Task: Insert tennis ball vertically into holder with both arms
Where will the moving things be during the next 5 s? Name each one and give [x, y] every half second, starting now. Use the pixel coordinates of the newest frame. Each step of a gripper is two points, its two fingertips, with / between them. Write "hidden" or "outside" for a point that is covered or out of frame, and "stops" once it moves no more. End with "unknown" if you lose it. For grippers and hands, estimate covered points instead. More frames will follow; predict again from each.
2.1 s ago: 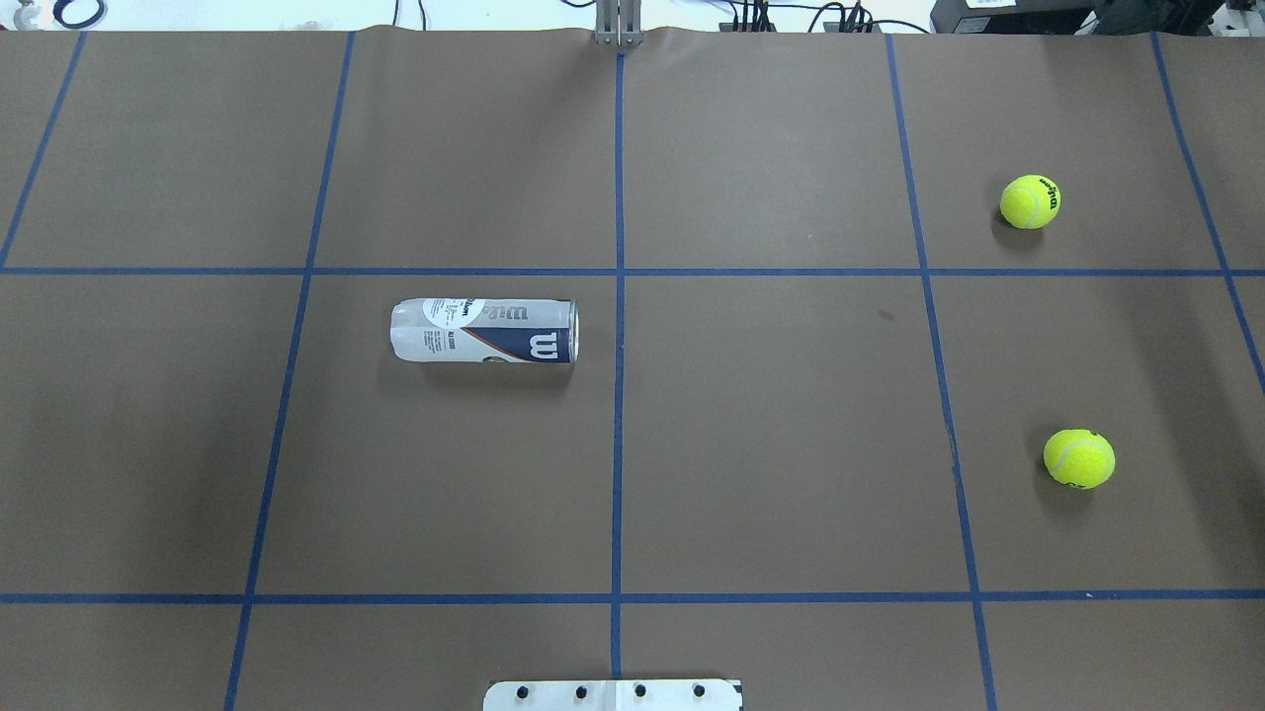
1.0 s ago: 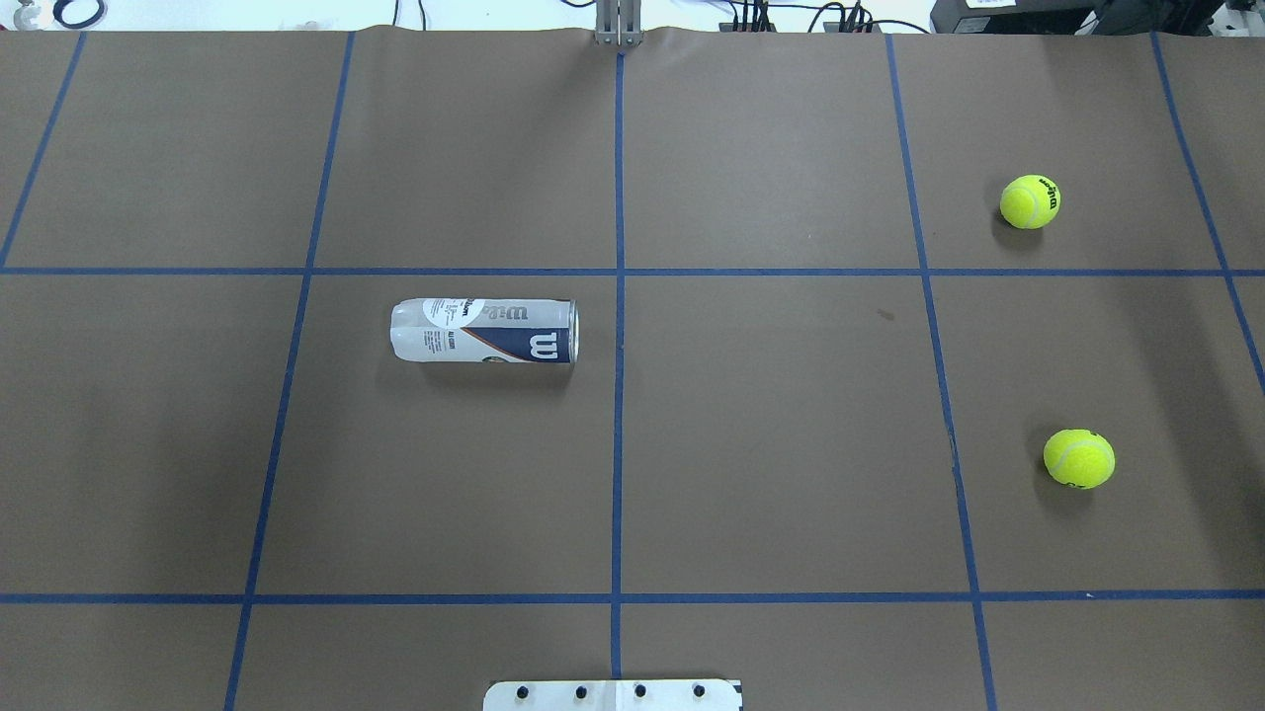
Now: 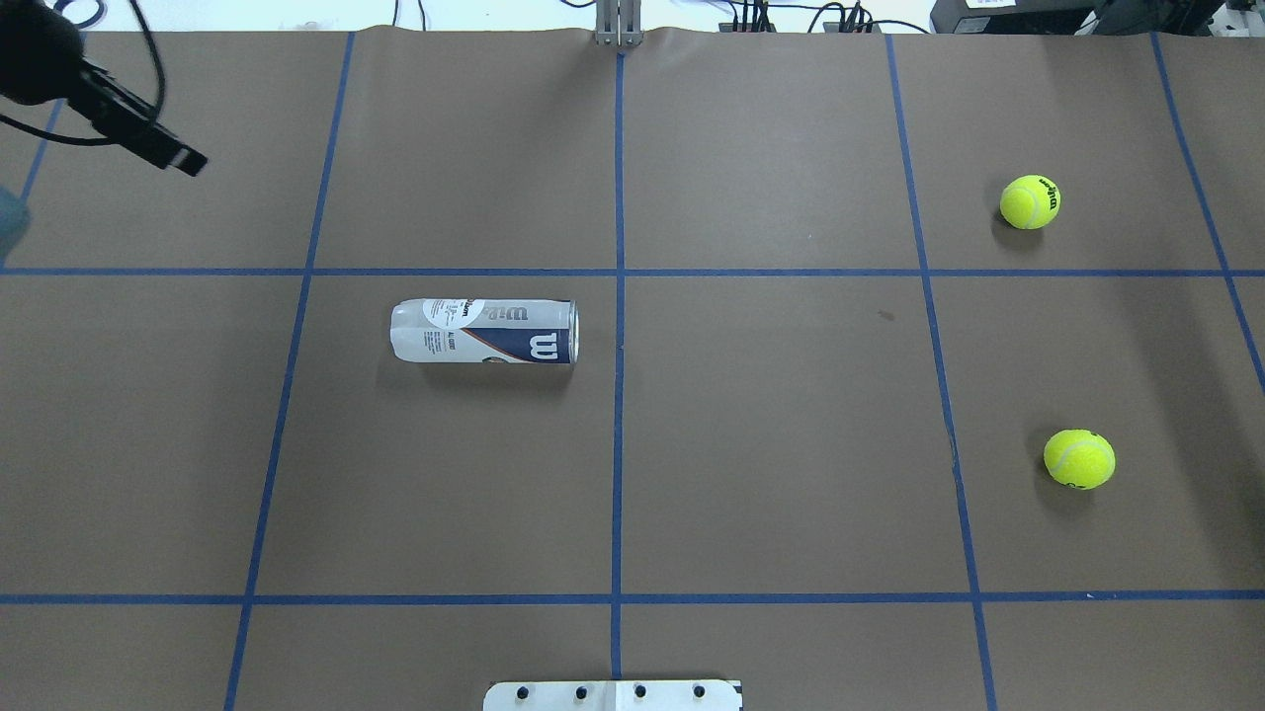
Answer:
robot's left gripper: [139, 121]/[189, 169] [382, 152]/[413, 214] [506, 186]/[526, 253] [552, 227]/[561, 297] [571, 247]/[573, 317] [574, 267]/[574, 335] [581, 289]/[580, 357] [577, 293]/[576, 360] [572, 295]/[570, 361] [573, 300]/[571, 366] [573, 305]/[571, 371]

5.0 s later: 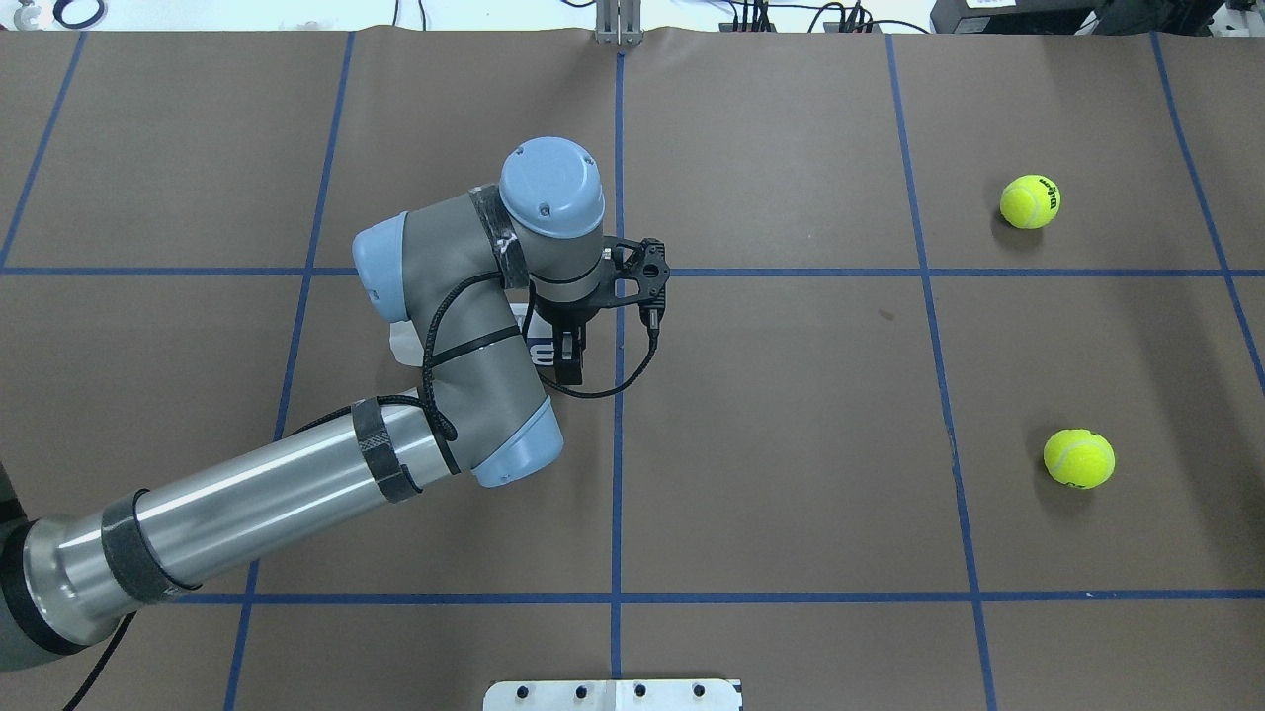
clear tennis ball can: [484, 334] [484, 332] [486, 330] [488, 328] [513, 302] [592, 279] [625, 247] [606, 247] [583, 249] [565, 253] [565, 266]
robot's left gripper: [574, 305]/[571, 371] [575, 305]/[572, 370] [577, 306]/[574, 368] [579, 304]/[577, 360] [608, 264]/[609, 326] [668, 209]/[688, 276] [664, 156]/[700, 220] [622, 147]/[662, 207] [569, 151]/[609, 206] [545, 170]/[582, 223] [537, 192]/[573, 244]

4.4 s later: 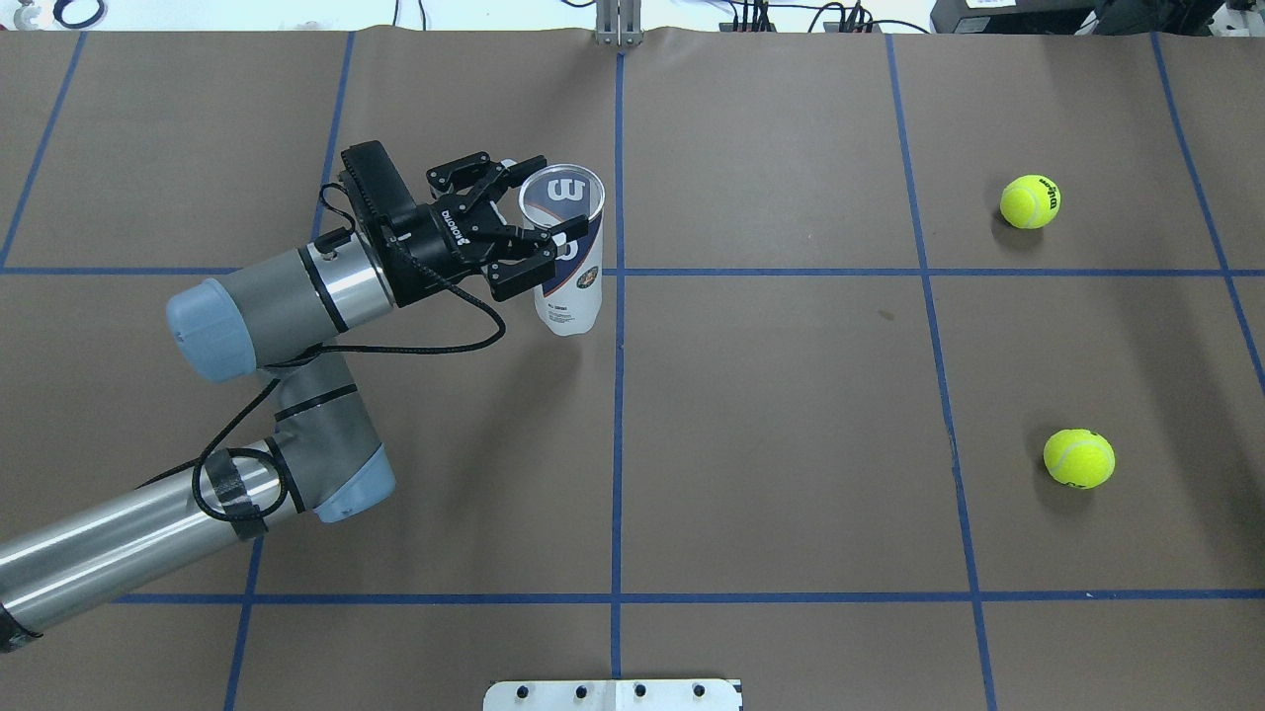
clear tennis ball can: [565, 251] [565, 264] [564, 277] [563, 290] [563, 290] [561, 288] stops
robot's left gripper: [548, 166]/[586, 219] [535, 187]/[572, 239] [543, 207]/[580, 260] [546, 213]/[582, 265] [547, 213]/[583, 264] [545, 213]/[584, 268] [542, 212]/[585, 274] [555, 195]/[599, 258] [523, 140]/[568, 211] [377, 173]/[415, 243] [362, 224]/[398, 287]

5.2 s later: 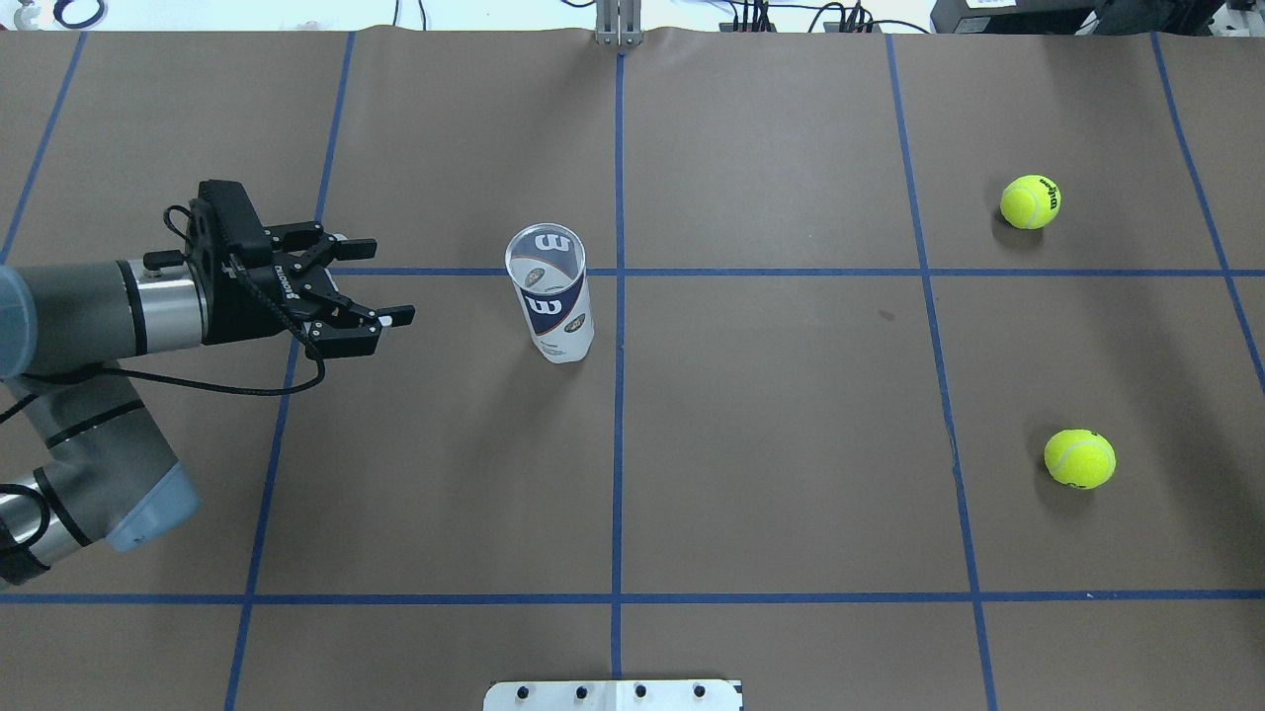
yellow tennis ball: [1079, 458] [1079, 458] [1079, 458] [1079, 458] [1079, 458] [1079, 458] [1077, 457] [1071, 444] [1082, 367] [1066, 304] [1053, 280]
robot's left gripper: [377, 249]/[412, 310] [406, 277]/[438, 338] [417, 278]/[449, 339] [420, 277]/[452, 338] [421, 277]/[453, 337] [419, 278]/[450, 339] [416, 279]/[447, 341] [416, 279]/[447, 341] [430, 297]/[459, 359] [481, 317]/[507, 380] [512, 313]/[540, 373]
robot's right gripper: outside [1179, 225]/[1258, 239] [1106, 336]/[1178, 341] [1071, 406]/[1139, 401] [1055, 441]/[1123, 431] [1051, 455]/[1119, 443] [1044, 458]/[1107, 446] [1038, 443]/[1085, 434] [1055, 365]/[1101, 362] [1036, 294]/[1081, 292] [1015, 268]/[1059, 266]

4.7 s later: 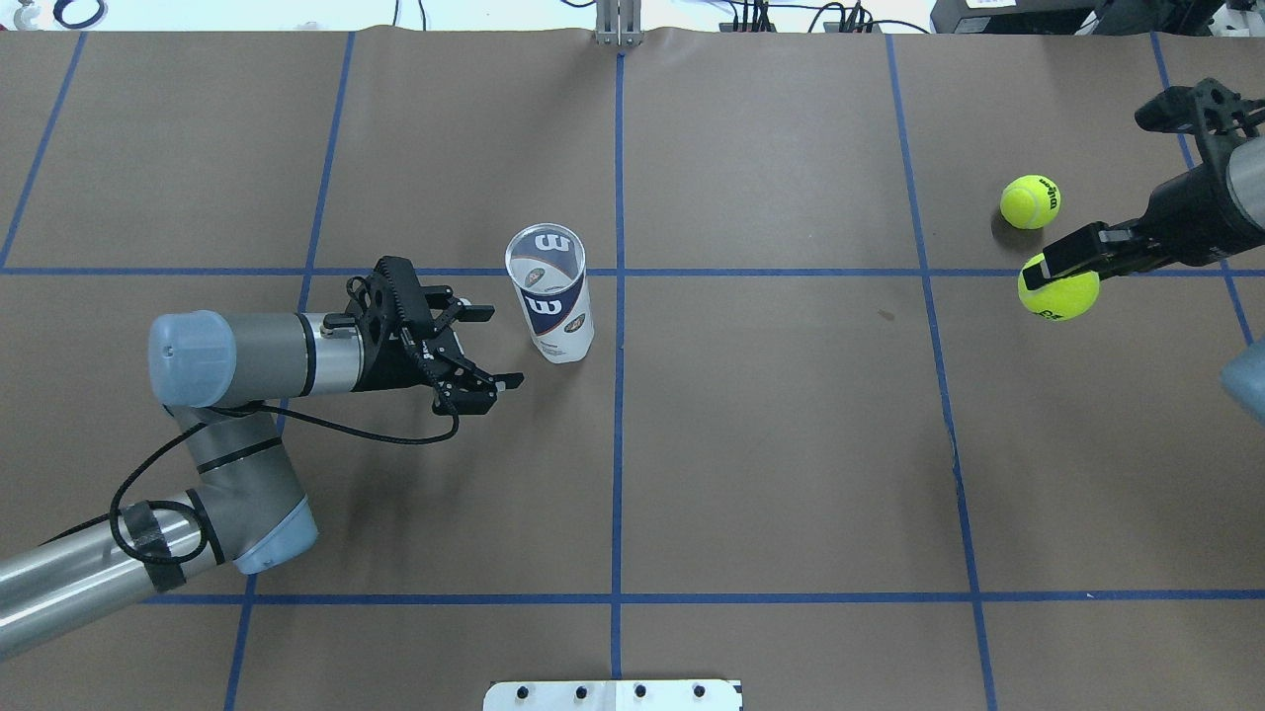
yellow tennis ball: [1057, 284] [1051, 278] [1044, 271] [1038, 265] [1037, 264] [1036, 263] [1036, 263] [1036, 263] [1036, 263] [1036, 263] [1023, 250]
robot's left gripper: [493, 315]/[520, 377] [516, 313]/[545, 374] [519, 311]/[546, 373] [523, 301]/[552, 363] [535, 300]/[567, 361] [539, 299]/[571, 361] [537, 300]/[569, 361] [535, 297]/[568, 357] [535, 291]/[569, 351] [544, 287]/[579, 347] [550, 287]/[584, 346]
robot's right gripper: [1026, 281]/[1071, 279] [1011, 265]/[1056, 262] [1007, 260]/[1051, 258] [1006, 259]/[1051, 256] [1006, 259]/[1051, 256] [1005, 259]/[1049, 256] [1005, 258]/[1049, 255] [1005, 258]/[1050, 256] [1005, 258]/[1050, 255] [1005, 258]/[1050, 255] [993, 249]/[1038, 246]

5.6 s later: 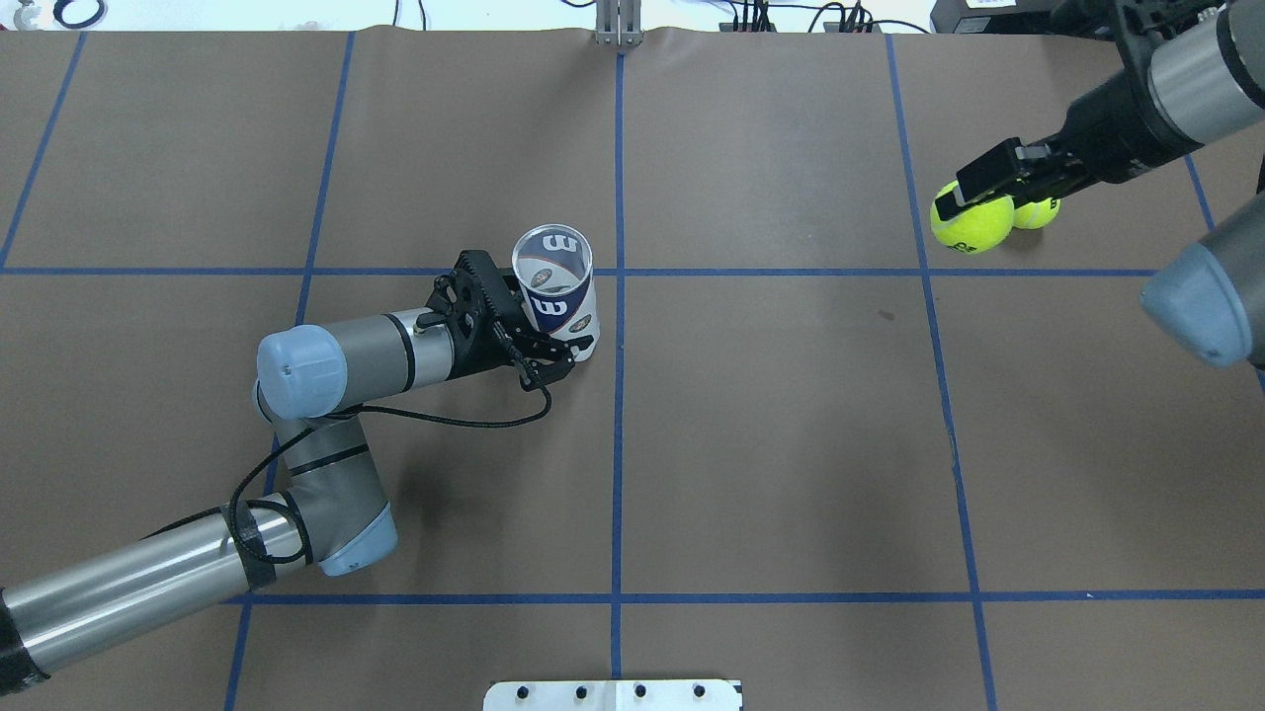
yellow tennis ball: [971, 215] [859, 169] [706, 186] [638, 193] [593, 195] [549, 198] [540, 204] [544, 209] [552, 228] [561, 288] [567, 326]
robot's right gripper: [939, 212]/[985, 209] [832, 159]/[885, 163] [674, 169]/[737, 178] [533, 195]/[601, 200] [521, 189]/[588, 194] [512, 189]/[578, 193] [504, 195]/[570, 199] [511, 202]/[576, 206] [513, 203]/[580, 207] [502, 197]/[592, 203] [501, 195]/[592, 201]

